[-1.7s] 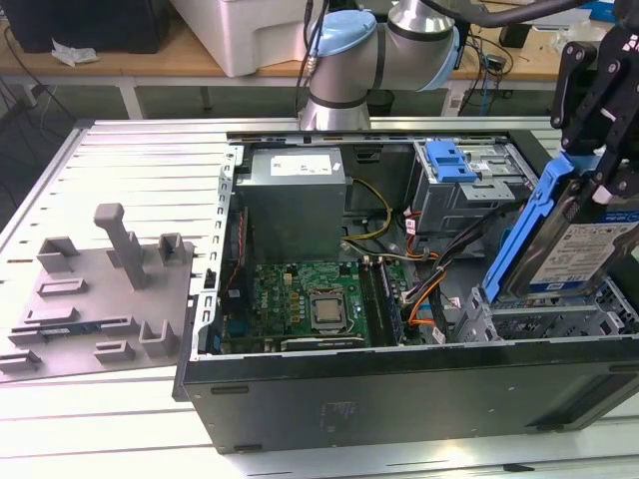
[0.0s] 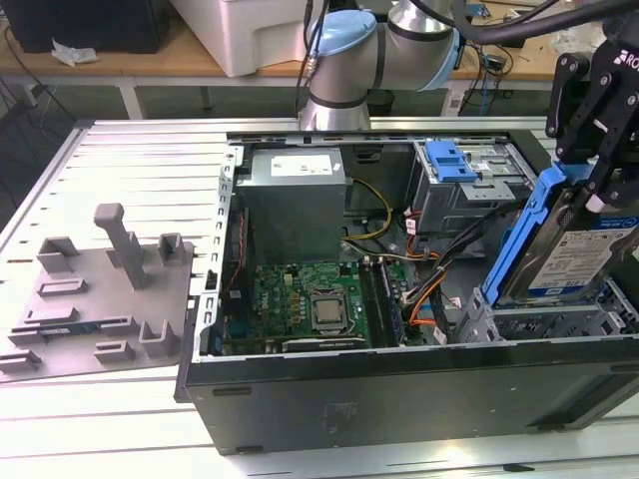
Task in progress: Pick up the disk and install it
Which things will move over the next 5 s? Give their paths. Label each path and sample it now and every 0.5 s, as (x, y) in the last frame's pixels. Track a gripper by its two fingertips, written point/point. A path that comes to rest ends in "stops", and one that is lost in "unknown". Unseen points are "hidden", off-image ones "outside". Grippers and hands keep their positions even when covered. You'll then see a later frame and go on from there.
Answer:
hard disk in blue caddy: (573, 239) (575, 236) (578, 233) stops
gripper: (554, 203)/(572, 226) (553, 205)/(571, 228) (553, 205)/(571, 228) (560, 192)/(579, 216) stops

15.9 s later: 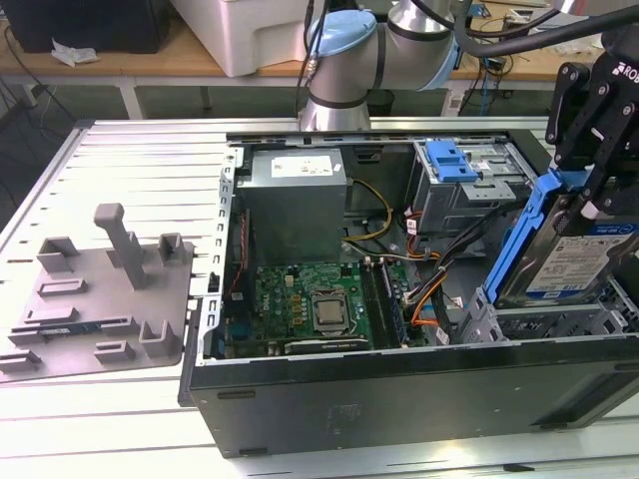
hard disk in blue caddy: (569, 244) (568, 245) (568, 245) (568, 245) (567, 245) (568, 243) (570, 240) (572, 237) (573, 234) stops
gripper: (552, 208)/(568, 231) (550, 210)/(566, 233) (550, 210)/(566, 233) (549, 210)/(565, 233) (547, 210)/(563, 233) (550, 205)/(566, 229) (552, 201)/(568, 225) (554, 198)/(570, 222) (555, 196)/(572, 219) stops

